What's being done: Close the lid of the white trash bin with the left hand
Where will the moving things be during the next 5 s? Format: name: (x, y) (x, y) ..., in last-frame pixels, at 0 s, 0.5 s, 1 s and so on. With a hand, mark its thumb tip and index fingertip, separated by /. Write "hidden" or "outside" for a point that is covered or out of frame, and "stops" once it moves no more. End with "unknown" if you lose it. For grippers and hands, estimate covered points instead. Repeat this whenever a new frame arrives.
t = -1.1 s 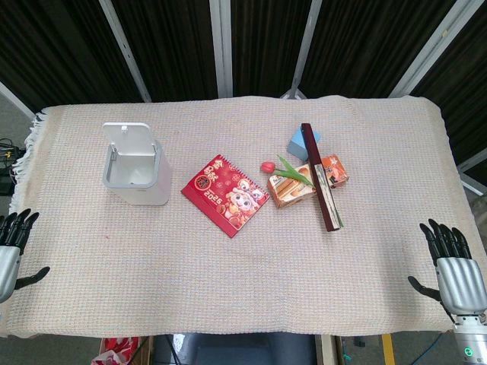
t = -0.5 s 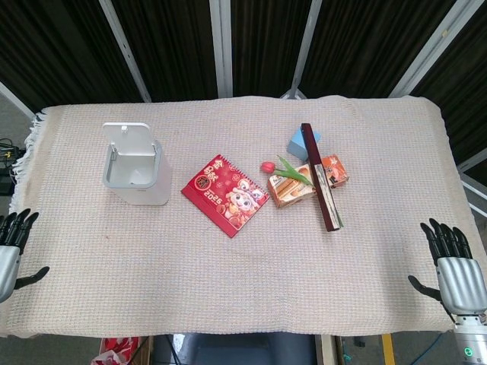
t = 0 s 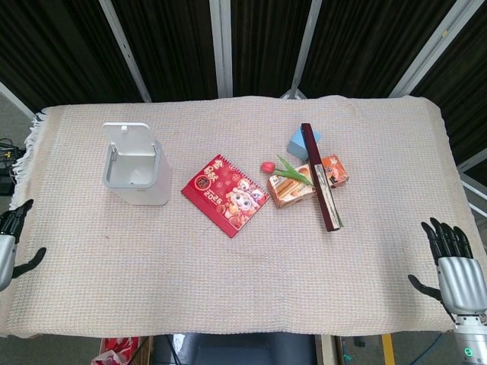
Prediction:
white trash bin lid: (130, 139) (130, 139) (130, 139) (130, 139) (130, 142) (130, 148) (131, 160) stops
left robot hand: (44, 249)/(32, 201) (48, 188)/(47, 150) (83, 147)/(89, 114) (114, 137)/(121, 112) (118, 139)/(127, 127) (114, 145)/(124, 142) (110, 165)/(121, 163) (118, 174)/(129, 170) (122, 177)/(133, 169) (123, 176)/(135, 162) (105, 202)/(103, 148)
right robot hand: (409, 276)/(422, 223) (409, 274)/(424, 221) (409, 274)/(426, 221) (410, 275)/(428, 221) (412, 275)/(430, 222) (412, 275)/(430, 223) (411, 276)/(428, 224) (411, 277)/(428, 224) (412, 278)/(430, 224) (413, 277)/(431, 224) (420, 278)/(438, 224)

